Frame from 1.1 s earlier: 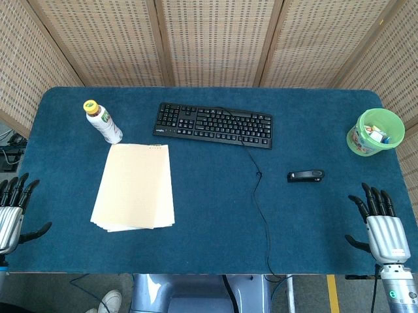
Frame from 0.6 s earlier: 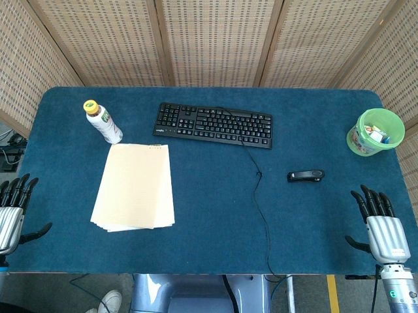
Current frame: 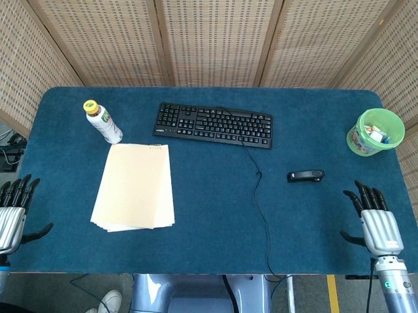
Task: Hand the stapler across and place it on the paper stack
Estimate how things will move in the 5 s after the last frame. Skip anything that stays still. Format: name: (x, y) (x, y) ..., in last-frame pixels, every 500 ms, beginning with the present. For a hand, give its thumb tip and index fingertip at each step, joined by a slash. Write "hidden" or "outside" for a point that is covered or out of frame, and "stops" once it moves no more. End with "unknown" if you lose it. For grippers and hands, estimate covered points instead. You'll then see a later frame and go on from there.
black stapler: (306, 176) (306, 176) (306, 176) (306, 176) (304, 174) (284, 177) (238, 189) (211, 196) (210, 199) stops
left robot hand: (53, 224)/(39, 179) (52, 223)/(39, 178) (54, 222)/(42, 178) (55, 222)/(44, 178) (57, 223)/(48, 179) (59, 224)/(49, 180) (58, 224)/(48, 180) (58, 224)/(48, 180) (59, 225)/(49, 181) (63, 227)/(53, 183) (68, 220)/(61, 181)
right robot hand: (340, 232)/(344, 191) (325, 207)/(325, 175) (320, 194)/(320, 166) (316, 189)/(317, 165) (309, 183)/(311, 164) (285, 184)/(288, 167) (241, 195)/(241, 177) (221, 199)/(218, 177) (233, 196)/(226, 163) (281, 202)/(278, 160) (320, 225)/(322, 180)

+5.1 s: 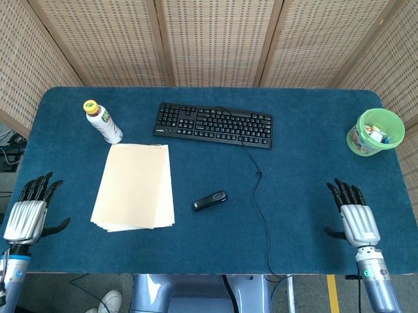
black stapler: (210, 200) (210, 200) (210, 200) (210, 200) (210, 200) (210, 200) (204, 191) (178, 175) (123, 167) (124, 175) (127, 182)
left robot hand: (69, 218)/(63, 181) (112, 205)/(111, 177) (159, 205)/(161, 179) (182, 209)/(183, 183) (198, 212)/(200, 187) (206, 211)/(206, 190) (202, 201)/(203, 183) (174, 184)/(174, 168) (119, 175)/(118, 160) (120, 183)/(120, 167) (124, 190)/(125, 172)
right robot hand: (325, 229)/(327, 183) (332, 225)/(339, 180) (336, 221)/(347, 176) (339, 219)/(351, 174) (341, 218)/(355, 173) (344, 217)/(359, 172) (345, 217)/(361, 172) (344, 217)/(360, 172) (339, 220)/(353, 173) stops

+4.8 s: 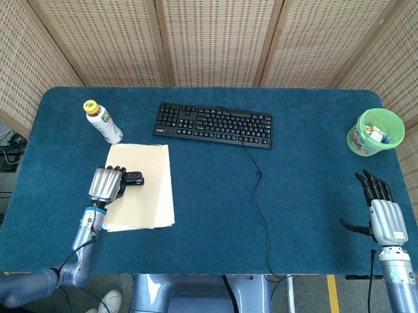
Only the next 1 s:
left robot hand: (123, 187)/(125, 171) (125, 194)/(127, 175) (130, 192)/(132, 160)

